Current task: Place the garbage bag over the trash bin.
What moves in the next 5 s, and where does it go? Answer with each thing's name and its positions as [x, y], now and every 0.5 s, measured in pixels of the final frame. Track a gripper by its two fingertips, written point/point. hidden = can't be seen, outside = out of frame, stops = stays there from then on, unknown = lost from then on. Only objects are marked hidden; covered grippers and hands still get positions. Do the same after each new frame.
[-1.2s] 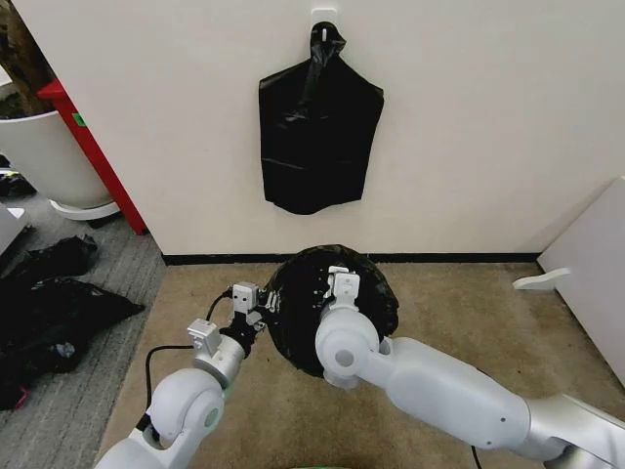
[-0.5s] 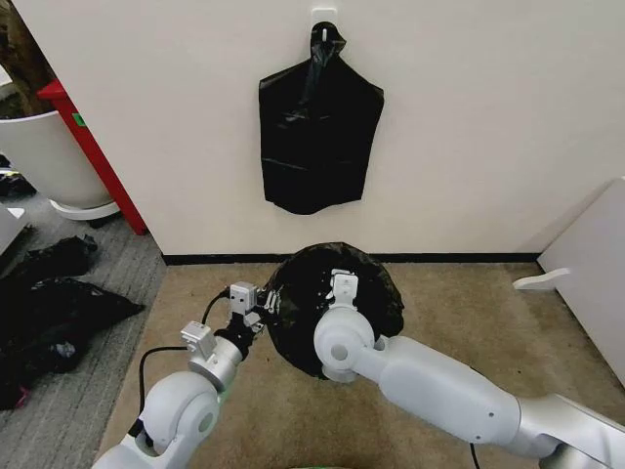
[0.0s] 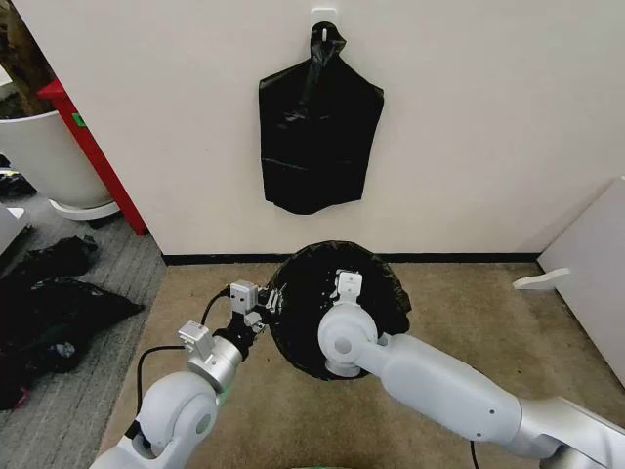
black garbage bag: [338, 310] [331, 311] [325, 317] [318, 322] [315, 329] [318, 325] stops
teal trash bin: [335, 315] [329, 316] [323, 323] [317, 330] [315, 338] [318, 334] stops
robot's left gripper: [286, 273]/[287, 273] [277, 278]/[278, 278] [274, 282]/[275, 282] [273, 297]/[273, 297] [269, 309]/[270, 309] [265, 307]/[280, 305] [243, 309]/[275, 307] [253, 311]/[284, 311] [262, 313]/[292, 315] [251, 298]/[284, 302] [177, 274]/[221, 278]
robot's right gripper: [337, 291]/[337, 291] [328, 291]/[328, 291] [314, 292]/[314, 292] [309, 248]/[309, 248] [347, 237]/[346, 237] [358, 232]/[358, 232] [363, 233]/[363, 233] [364, 237]/[364, 237] [363, 241]/[362, 241] [375, 241]/[358, 241] [445, 264]/[405, 267]

